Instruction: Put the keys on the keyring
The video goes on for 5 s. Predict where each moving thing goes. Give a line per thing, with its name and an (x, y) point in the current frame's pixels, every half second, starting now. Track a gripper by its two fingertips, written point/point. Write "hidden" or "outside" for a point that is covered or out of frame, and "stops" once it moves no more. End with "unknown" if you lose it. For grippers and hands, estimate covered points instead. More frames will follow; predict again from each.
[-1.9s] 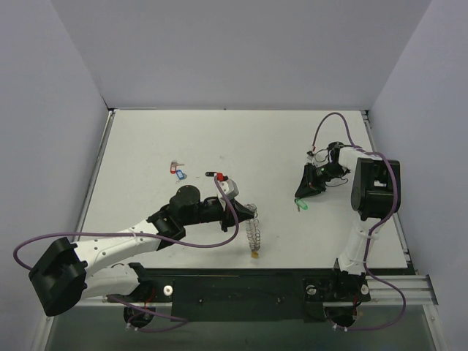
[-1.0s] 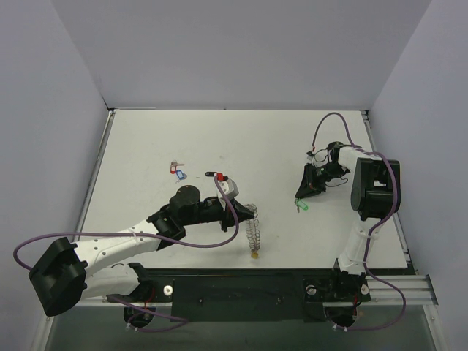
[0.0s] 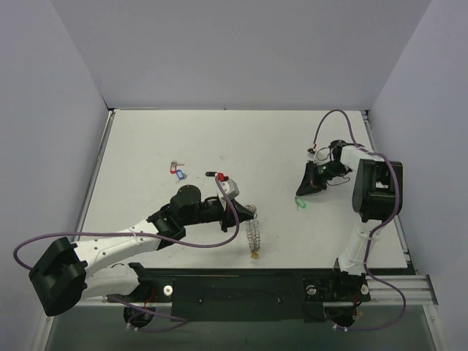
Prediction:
large keyring with yellow tag: (253, 230) (254, 227) (254, 224) (254, 222) (254, 221) (252, 222) stops
key with green tag: (300, 203) (298, 187) (303, 196) (309, 206) (319, 213) (327, 214) (317, 210) stops
robot's left gripper: (254, 215)/(254, 215) (255, 213)/(255, 213) (256, 206)/(256, 206) (256, 203)/(256, 203) (255, 204)/(255, 204) (252, 207)/(252, 207) stops
robot's right gripper: (297, 194)/(299, 195) (301, 178)/(302, 178) (299, 197)/(299, 195) (298, 204)/(298, 202) (322, 207)/(323, 206) (323, 211)/(325, 210) (315, 202)/(316, 201) (314, 203)/(316, 202) stops

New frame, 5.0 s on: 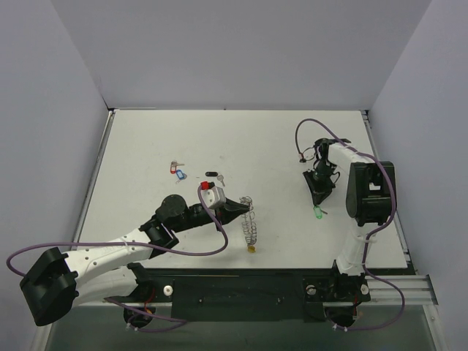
large keyring with yellow tag: (249, 223) (249, 223) (249, 223) (249, 223) (249, 223) (249, 223) (249, 223) (249, 223) (249, 223) (248, 223) (251, 206)
key with green tag: (319, 212) (319, 213) (319, 213) (319, 213) (319, 213) (319, 213) (319, 213) (319, 213) (319, 213) (318, 213) (313, 196)
robot's left gripper: (249, 208)/(249, 208) (249, 208)/(249, 208) (249, 208)/(249, 208) (249, 208)/(249, 208) (249, 208)/(249, 208) (249, 208)/(249, 208) (249, 208)/(249, 208) (249, 208)/(249, 208) (249, 208)/(249, 208) (248, 208)/(248, 208) (252, 189)/(252, 189)
robot's right gripper: (316, 205)/(319, 204) (316, 206)/(319, 205) (316, 205)/(319, 204) (316, 205)/(319, 205) (316, 205)/(319, 205) (316, 205)/(319, 205) (316, 205)/(319, 205) (316, 206)/(319, 205) (316, 206)/(319, 206) (315, 206)/(317, 205) (320, 170)/(321, 169)

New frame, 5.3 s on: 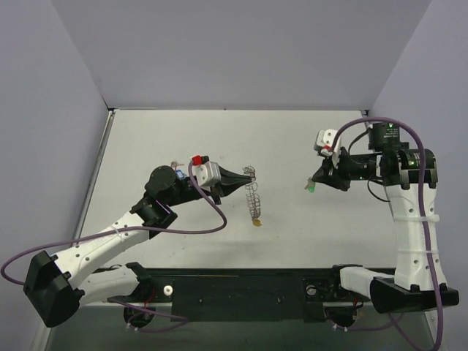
large keyring with yellow tag: (252, 195) (249, 207) (253, 216) (257, 223) stops
key with green tag: (310, 186) (285, 210) (275, 212) (272, 214) (271, 217) (270, 219) (269, 216) stops
robot's left gripper: (251, 179)/(251, 179) (248, 192)/(248, 192) (252, 202)/(252, 202) (258, 205)/(258, 205) (264, 214)/(264, 214) (261, 209)/(261, 209) stops
robot's right gripper: (312, 180)/(312, 177) (276, 205)/(276, 202) (273, 204)/(274, 201) (274, 211)/(274, 209) (271, 212)/(271, 210) (271, 218)/(271, 216) (271, 213)/(272, 211) (269, 214)/(269, 211) (270, 213)/(270, 210) stops

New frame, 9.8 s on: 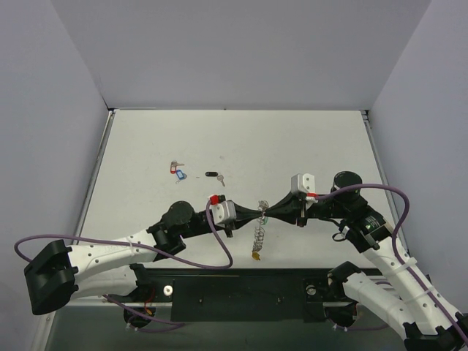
key with green tag: (265, 219) (268, 219) (275, 220) (277, 222) (274, 220) (276, 214) (278, 209) (273, 225) (274, 225) (274, 220) (274, 218)
robot's right gripper: (264, 213)/(264, 210) (269, 214)/(269, 212) (277, 218)/(277, 215) (278, 218)/(278, 215) (275, 215)/(275, 212) (276, 210)/(277, 208) (280, 201)/(281, 199) (274, 219)/(274, 216) (275, 222)/(275, 220) (275, 217)/(275, 214) (275, 212)/(276, 209)

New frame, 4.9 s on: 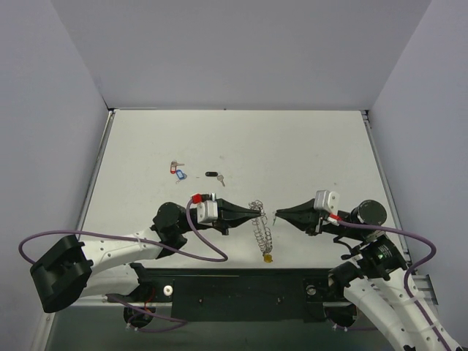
robot's right gripper: (275, 212)/(276, 209) (272, 213)/(273, 210) (270, 214)/(271, 211) stops

